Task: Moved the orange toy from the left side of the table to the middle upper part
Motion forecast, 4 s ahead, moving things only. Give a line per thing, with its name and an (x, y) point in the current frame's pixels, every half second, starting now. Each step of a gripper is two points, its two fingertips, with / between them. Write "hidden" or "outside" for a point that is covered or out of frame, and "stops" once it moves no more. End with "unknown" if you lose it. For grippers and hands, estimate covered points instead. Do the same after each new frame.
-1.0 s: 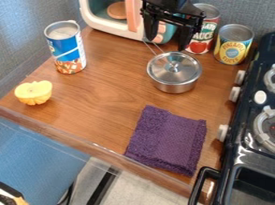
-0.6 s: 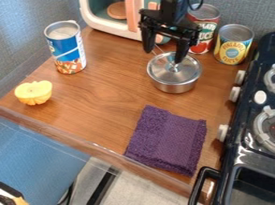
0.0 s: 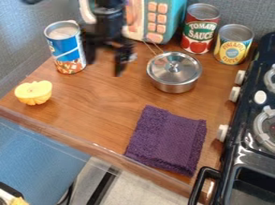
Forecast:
orange toy fruit half: (34, 92) (34, 92) (34, 92) (32, 92) (32, 90) (33, 89) (53, 79) (93, 71) (113, 62)
black robot gripper: (90, 64)/(117, 76) (47, 67)/(75, 75) (33, 75)/(60, 84) (23, 87)/(48, 96) (23, 95)/(44, 102) (25, 94)/(42, 100) (45, 85)/(62, 90) (84, 76)/(101, 80) (105, 68)/(121, 72)

